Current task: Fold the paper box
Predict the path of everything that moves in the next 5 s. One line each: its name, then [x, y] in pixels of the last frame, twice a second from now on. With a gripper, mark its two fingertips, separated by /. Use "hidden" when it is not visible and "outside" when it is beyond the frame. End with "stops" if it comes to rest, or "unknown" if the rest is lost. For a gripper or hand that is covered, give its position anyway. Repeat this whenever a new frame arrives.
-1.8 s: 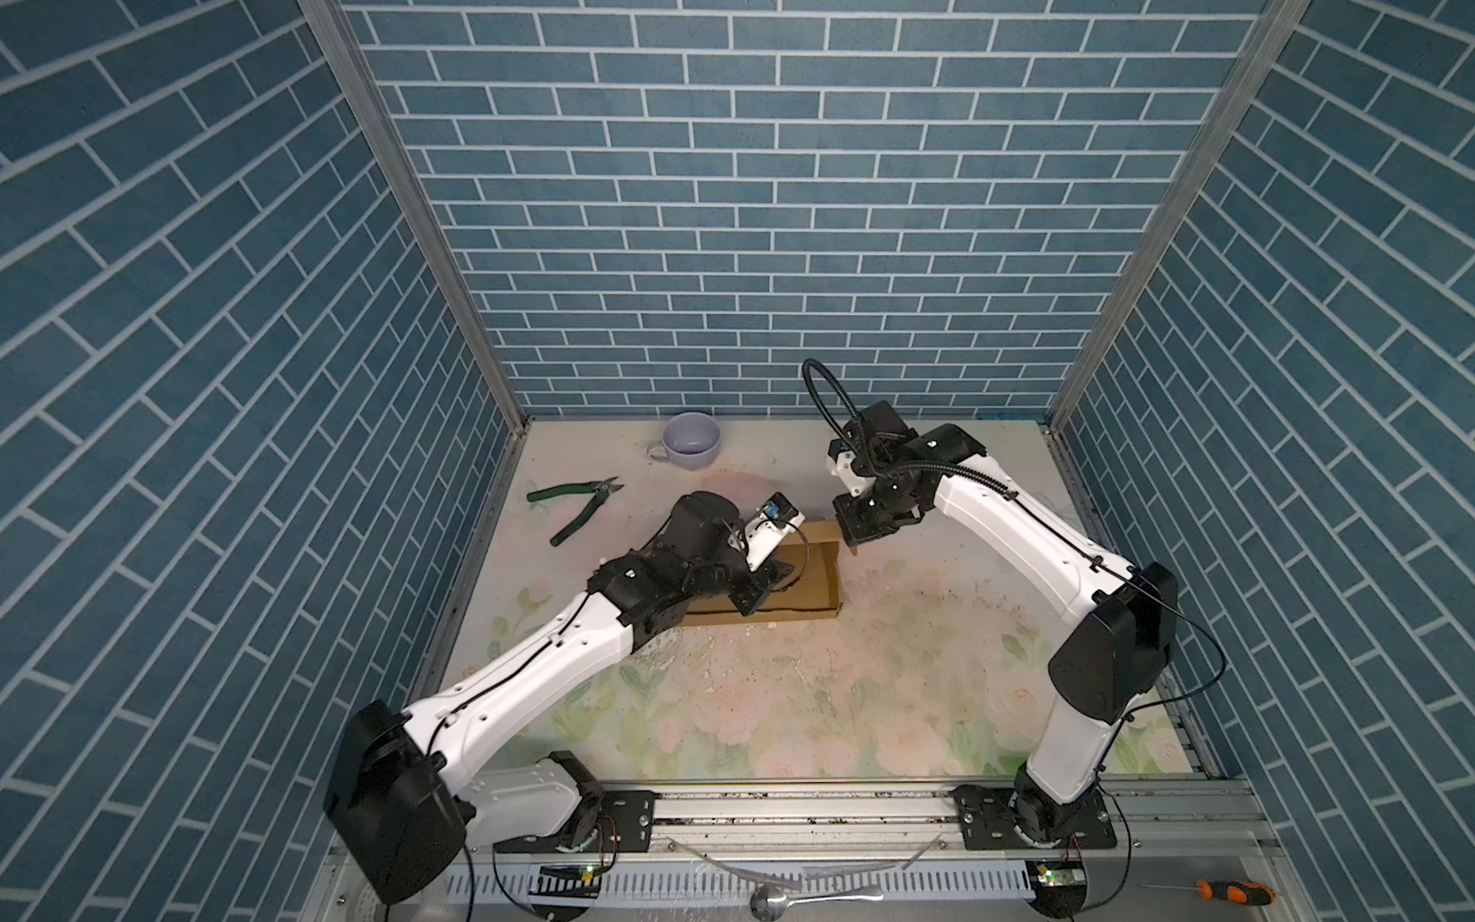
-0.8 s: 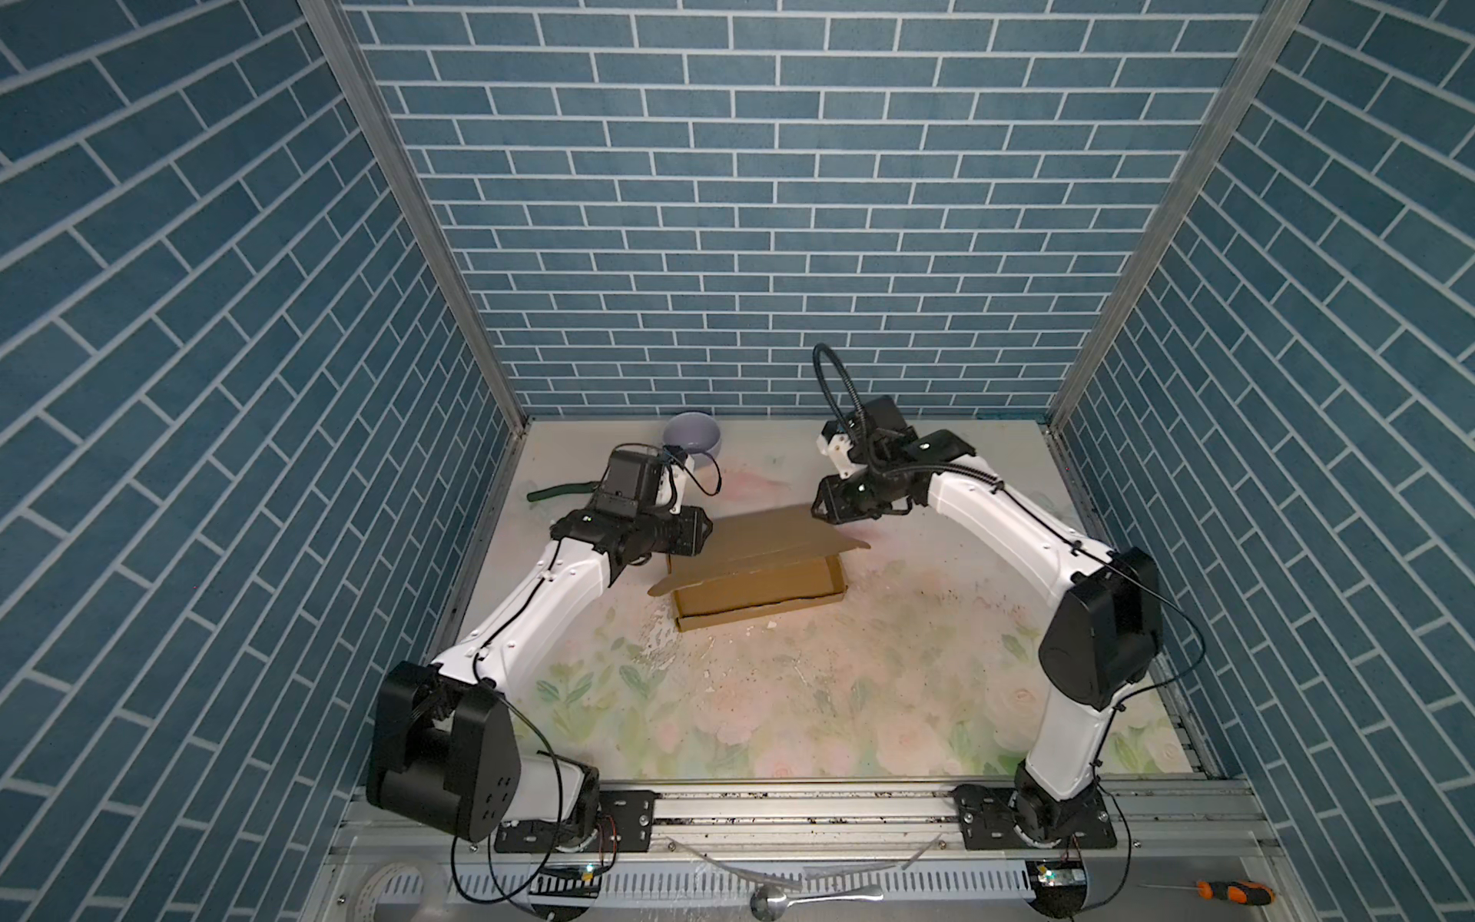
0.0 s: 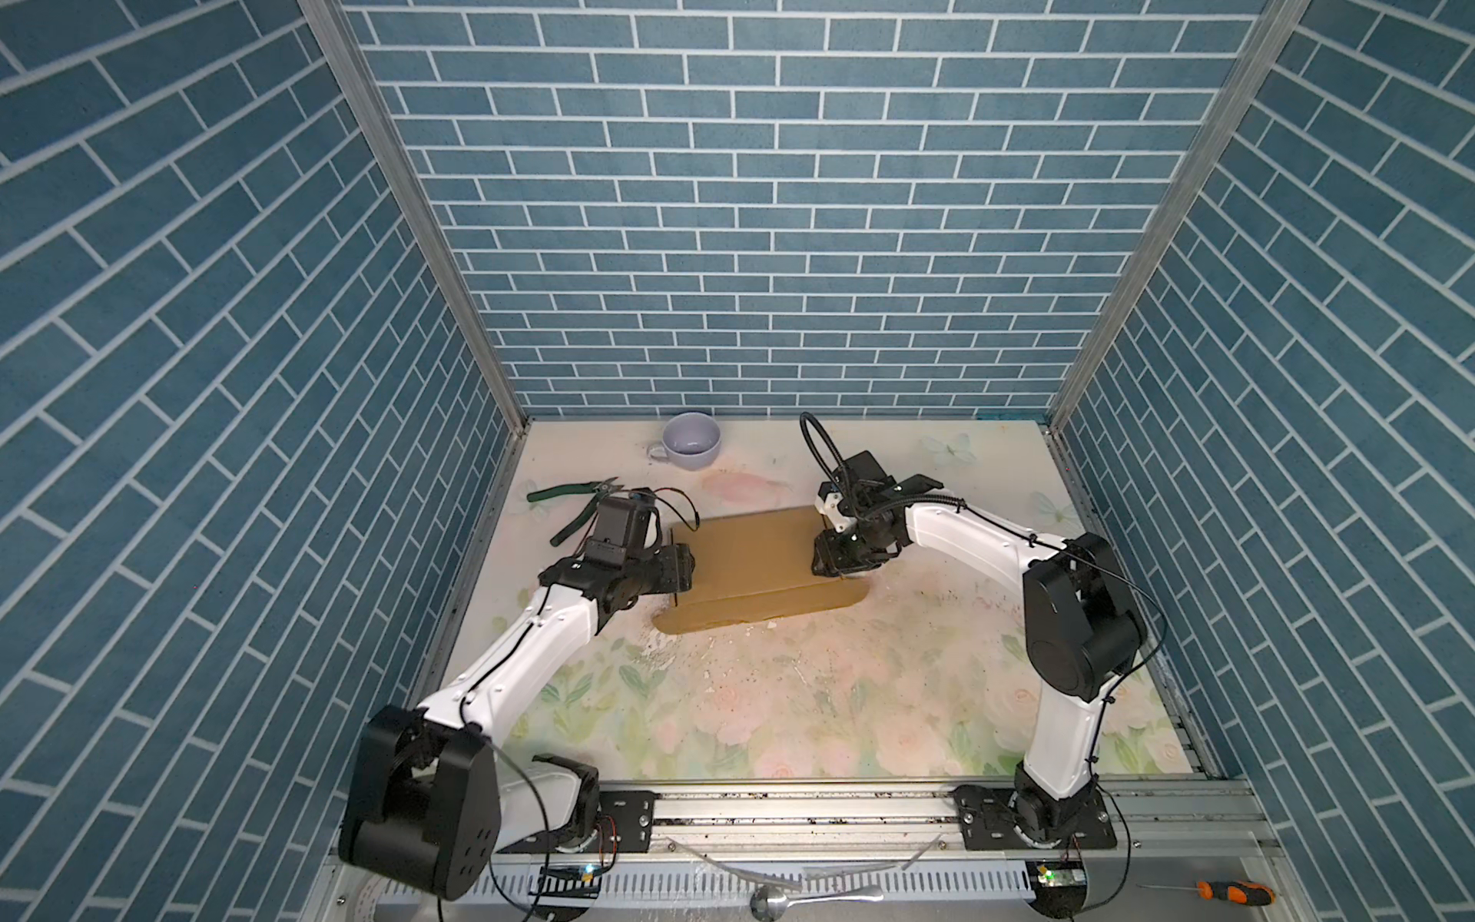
brown cardboard box: [758, 569] [763, 567] [761, 567] [758, 554] [754, 570] [724, 603] [697, 671] [689, 675] [696, 668] [744, 636] [779, 620]
robot's left gripper: [653, 566]/[692, 563] [655, 610]/[694, 598] [670, 605]/[691, 596] [666, 574]/[685, 564] [656, 551]/[691, 536] [630, 489]/[681, 515] [652, 473]/[700, 504] [617, 537]/[664, 533] [613, 615]/[661, 608] [671, 616]/[712, 604] [664, 628]/[713, 617]
robot's right gripper: [815, 570]/[839, 565] [811, 584]/[850, 581] [812, 586]/[836, 596] [830, 568]/[846, 588] [834, 583]/[842, 601] [835, 589]/[836, 591] [856, 555]/[869, 580] [819, 607]/[858, 616] [780, 666]/[819, 656] [825, 572]/[862, 570] [844, 597]/[888, 603]

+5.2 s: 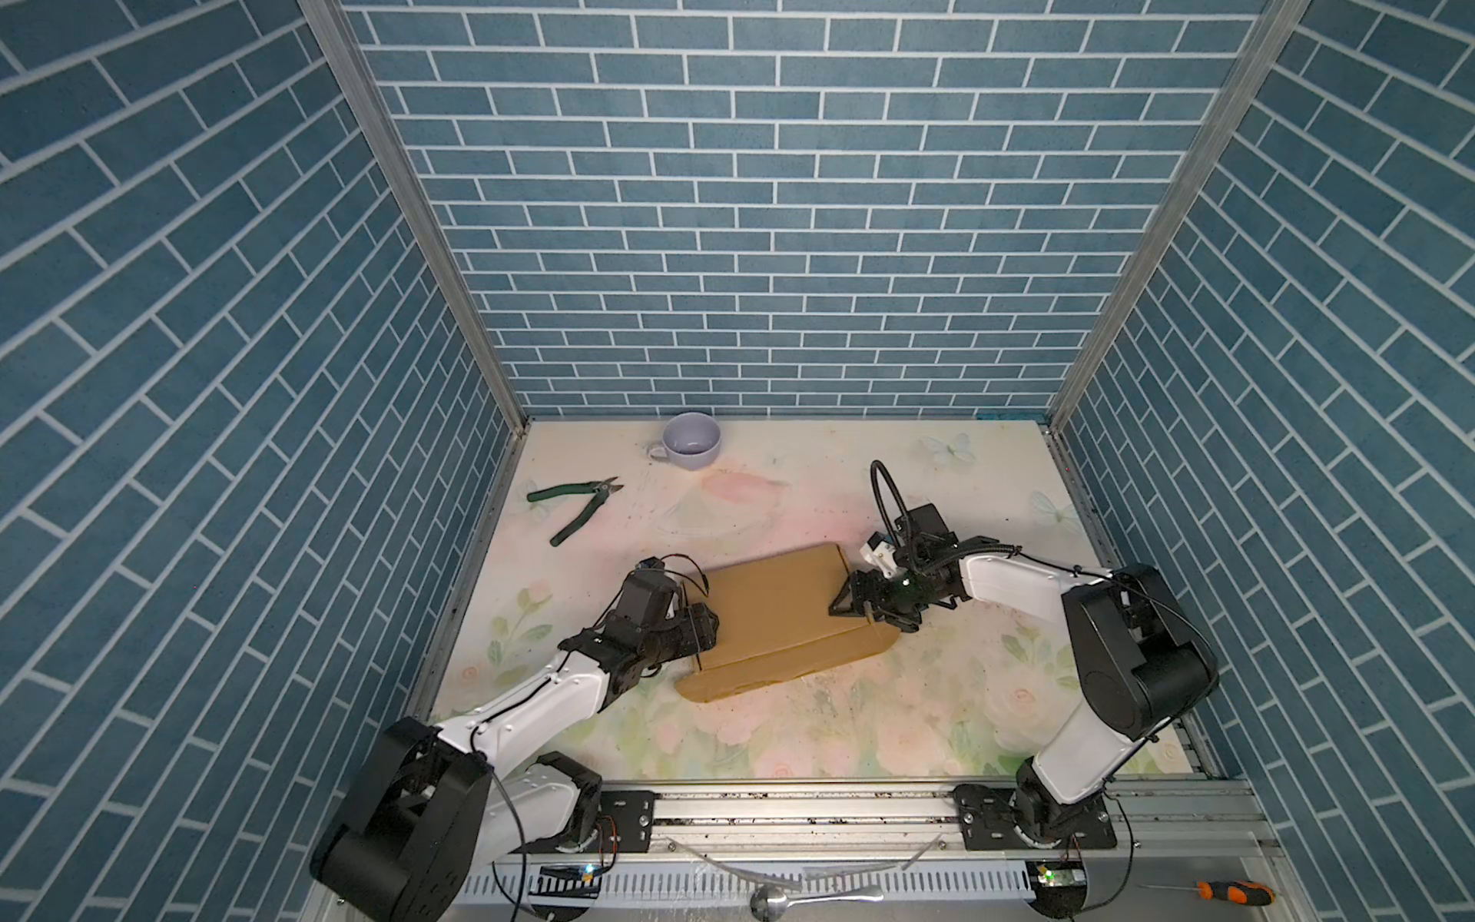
brown cardboard box: [779, 620] [768, 609] [758, 597] [747, 588] [770, 556] [803, 522] [816, 520] [820, 534] [825, 552] [831, 567] [822, 574]
robot's left gripper: [676, 633]/[715, 622] [674, 619]/[692, 608] [674, 613]/[690, 603] [667, 613]/[687, 601] [600, 564]/[654, 549] [578, 498]/[638, 505] [684, 540]/[712, 587] [732, 539]/[745, 578] [742, 563]/[751, 600] [749, 574]/[763, 609] [732, 567]/[744, 599]
robot's right gripper: [831, 612]/[866, 625] [822, 617]/[851, 644] [810, 596]/[835, 620] [813, 586]/[823, 603] [824, 563]/[829, 581] [887, 528]/[888, 551] [898, 514]/[899, 539] [895, 536]/[899, 561] [898, 549]/[903, 575] [895, 532]/[903, 575] [940, 502]/[951, 538]

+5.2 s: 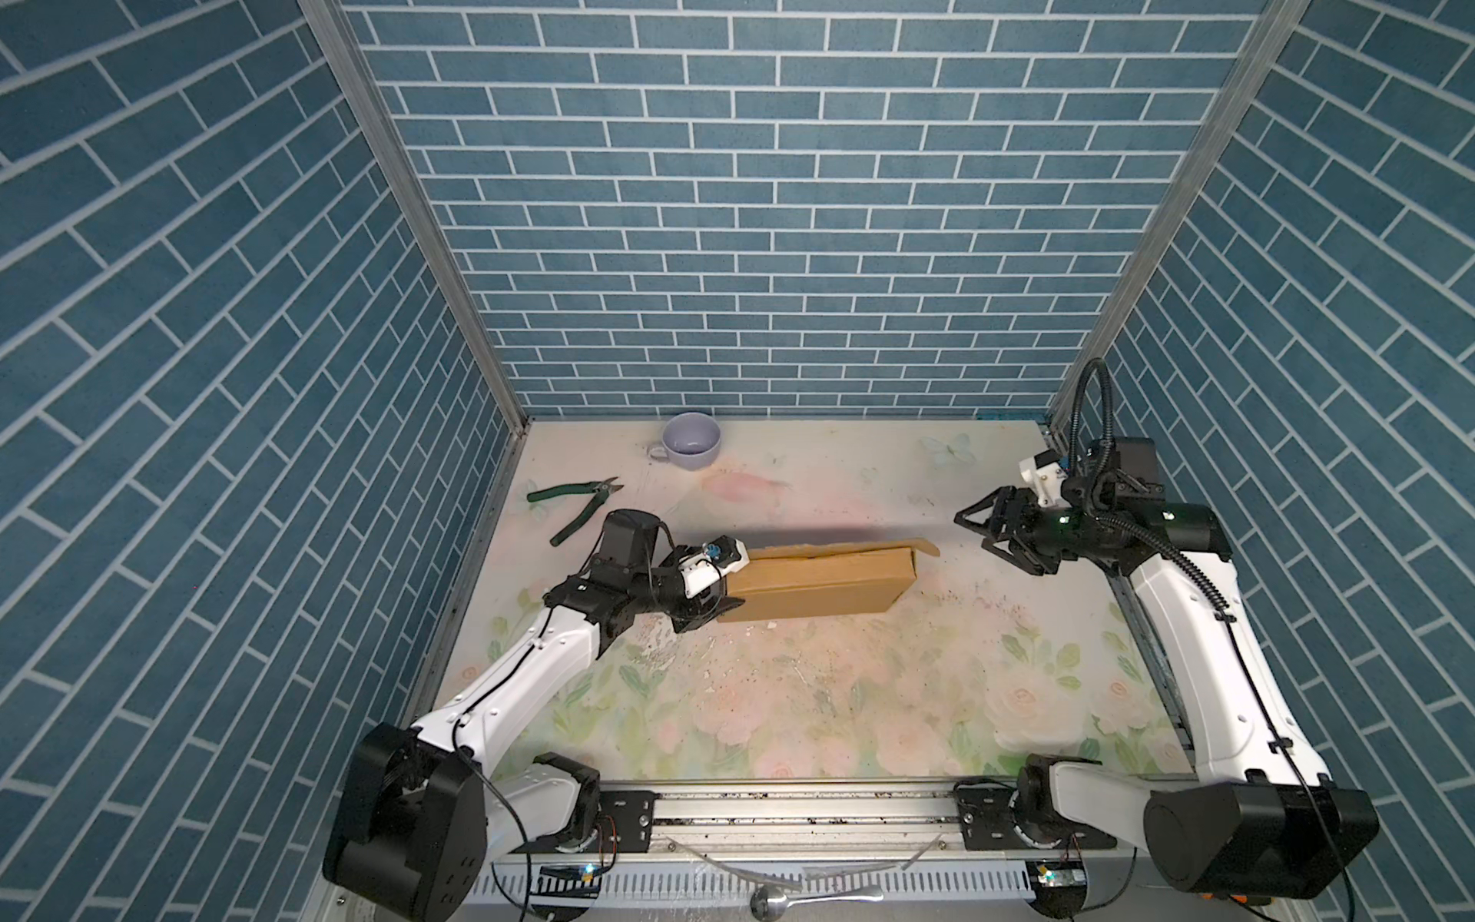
robot's right gripper: [957, 518]/[982, 542] [920, 552]/[948, 545] [920, 547]/[925, 544] [918, 547]/[918, 546] [913, 548]/[922, 548] [924, 565]/[933, 565] [921, 557]/[923, 557] [912, 554]/[912, 554] stops

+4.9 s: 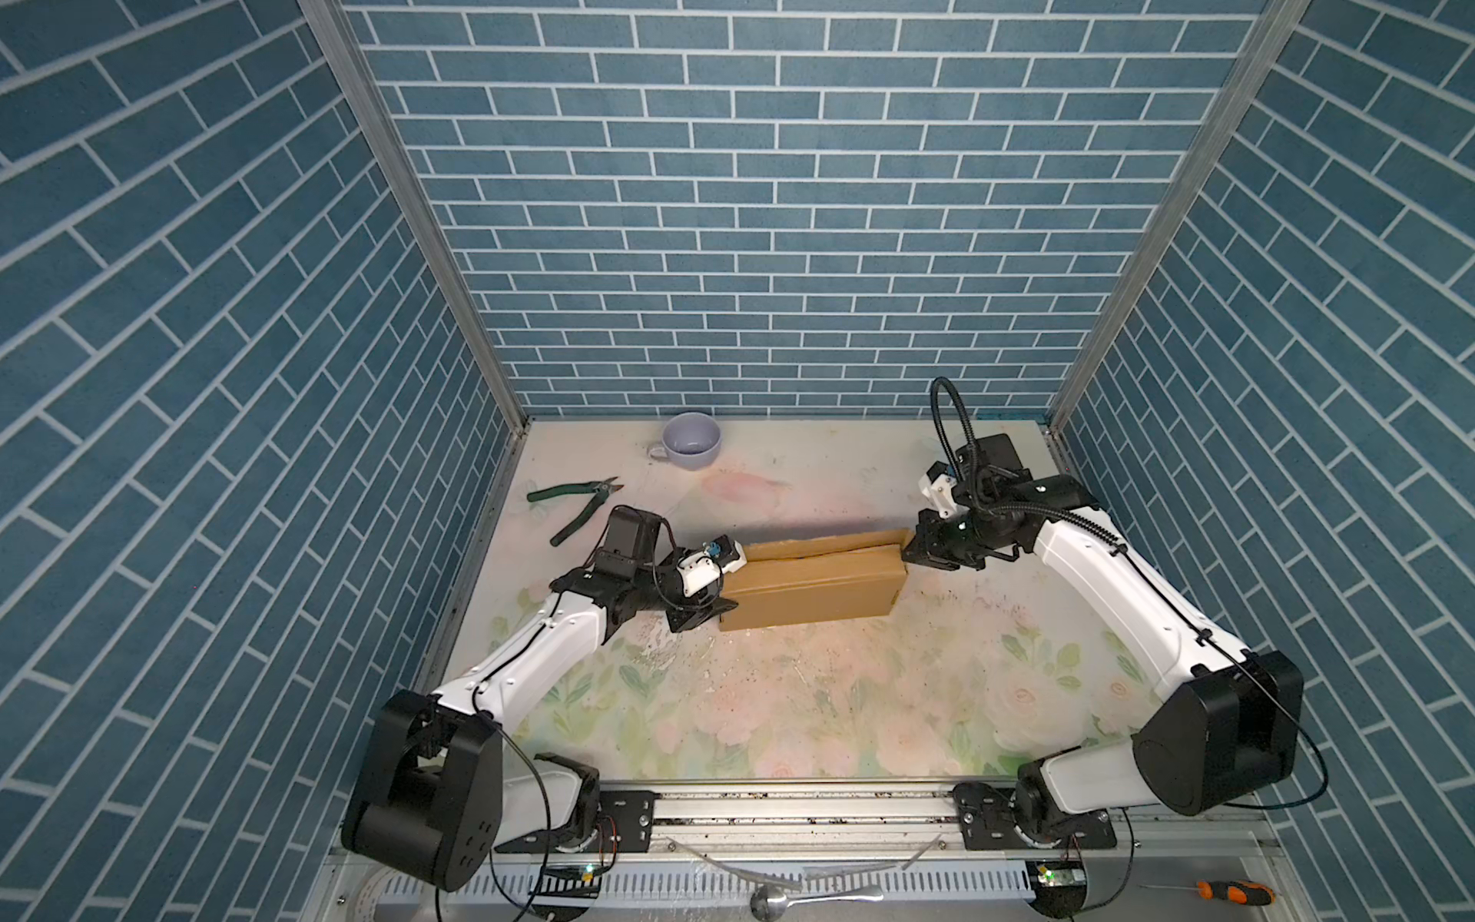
robot's left gripper: [725, 576]/[735, 604] [723, 565]/[735, 591] [705, 534]/[728, 568] [690, 532]/[724, 572] [667, 481]/[707, 514] [695, 513]/[723, 539] [708, 525]/[717, 533] [709, 528]/[711, 528] [703, 526]/[705, 527] [696, 534]/[697, 534] [693, 538]/[694, 538]

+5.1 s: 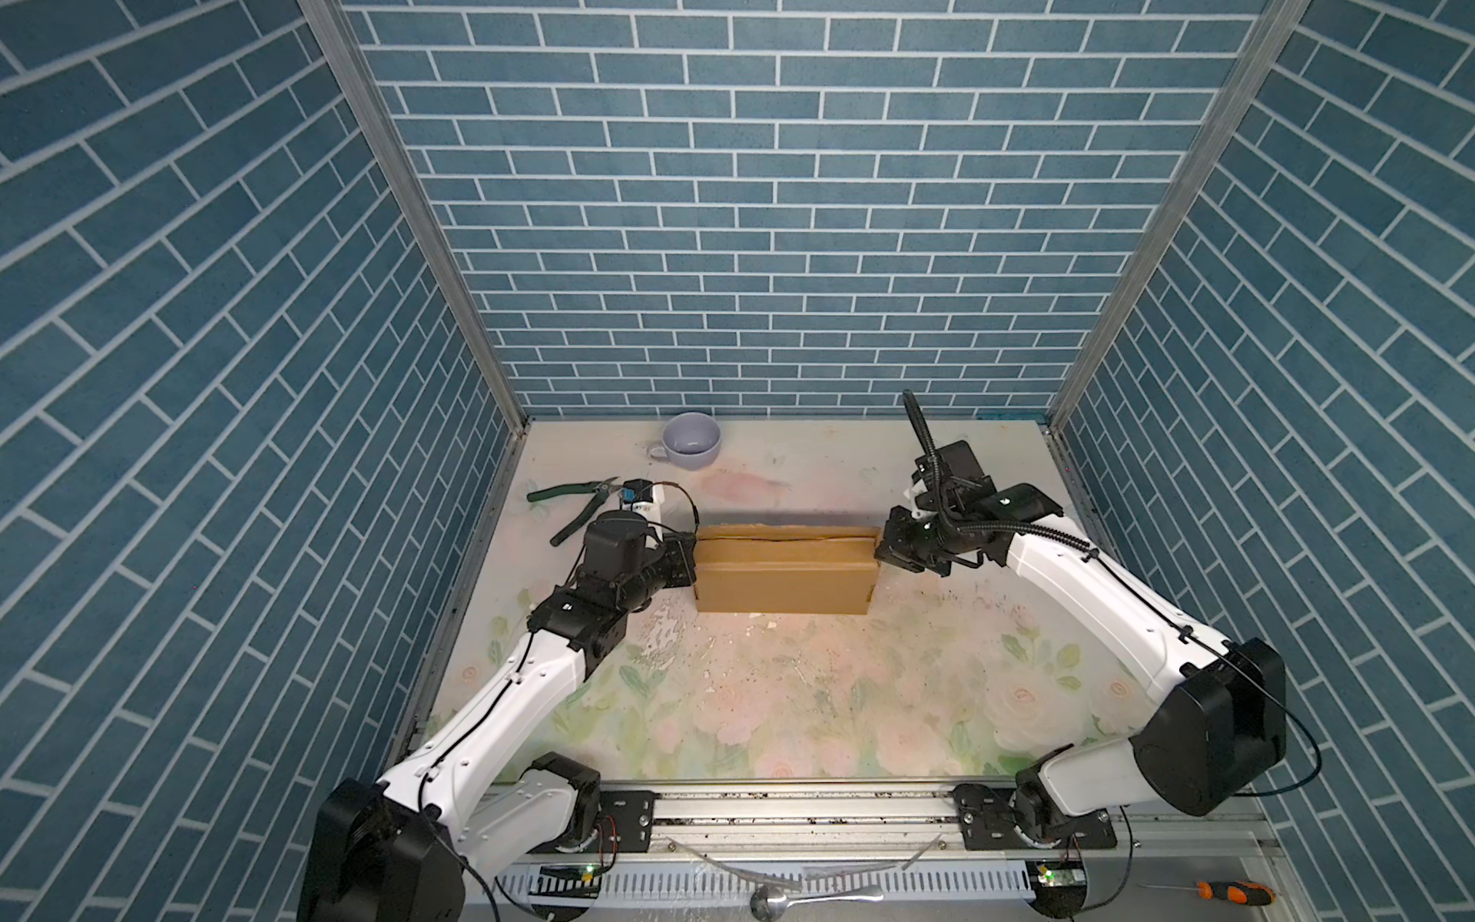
robot's right gripper: [878, 555]/[878, 555] [881, 560]/[882, 561] [879, 560]/[880, 560] [895, 542]/[914, 547] [885, 539]/[898, 541] [882, 556]/[883, 556] [881, 562]/[882, 562] [890, 525]/[906, 531] [860, 525]/[883, 534] [865, 518]/[898, 516] [828, 572]/[846, 518]

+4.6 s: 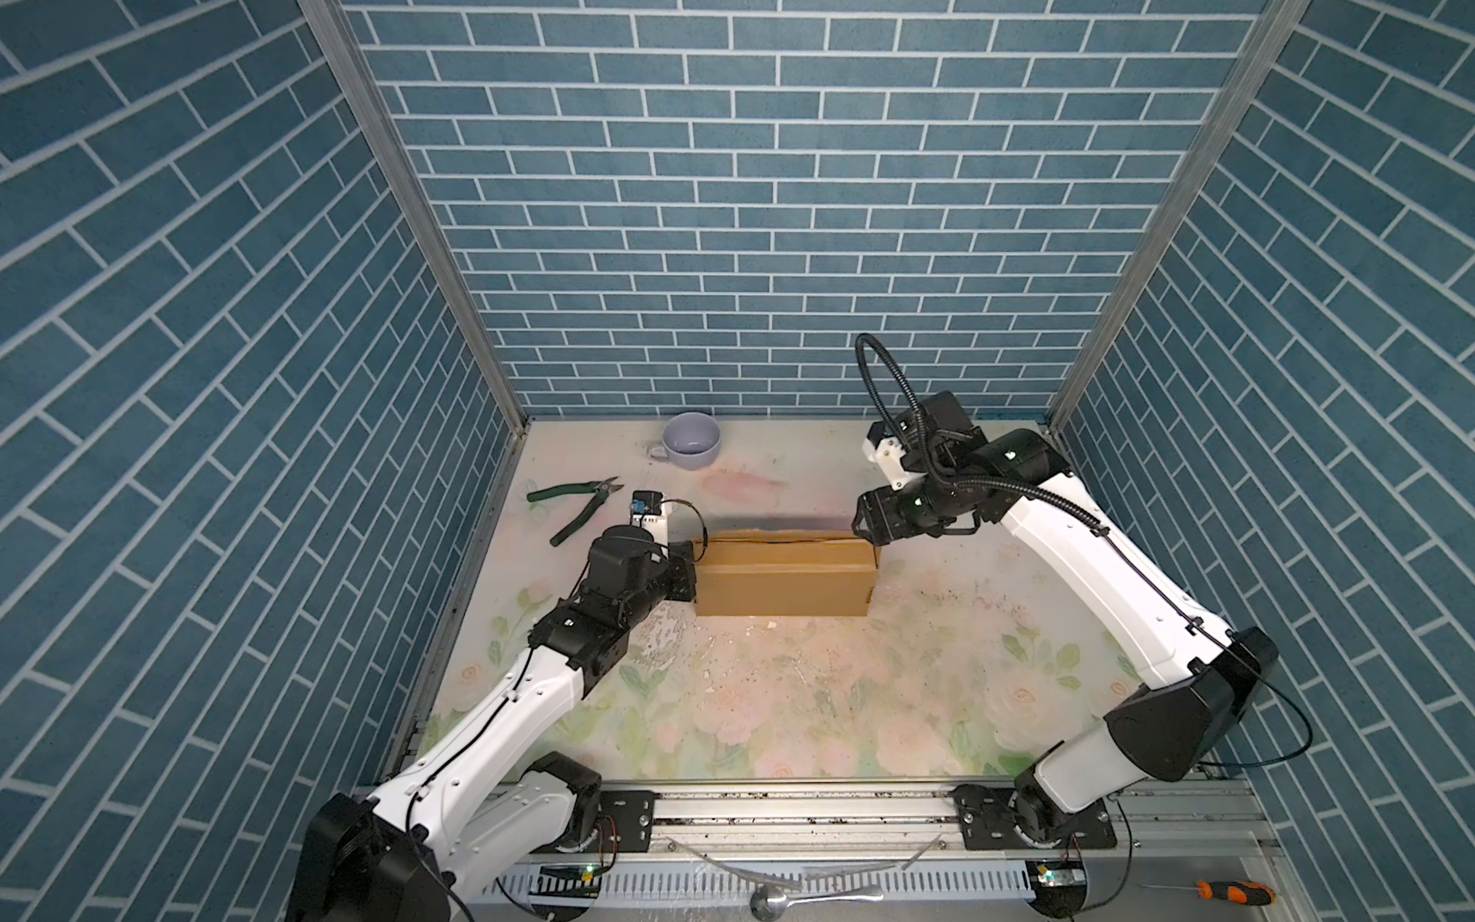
robot's left gripper: [690, 548]/[691, 548] [694, 544]/[695, 544] [695, 543]/[697, 543] [693, 557]/[700, 559] [675, 554]/[700, 555] [688, 530]/[714, 525] [678, 557]/[707, 554] [703, 515]/[739, 553] [731, 519]/[747, 561] [736, 521]/[753, 555] [753, 536]/[761, 568]
robot's right gripper: [858, 528]/[895, 517] [824, 570]/[838, 514] [816, 580]/[820, 529] [813, 569]/[815, 535] [809, 560]/[812, 534] [808, 559]/[812, 533] [807, 558]/[812, 531] [808, 556]/[812, 533] [808, 556]/[811, 533] [822, 572]/[820, 535] [833, 525]/[855, 494]

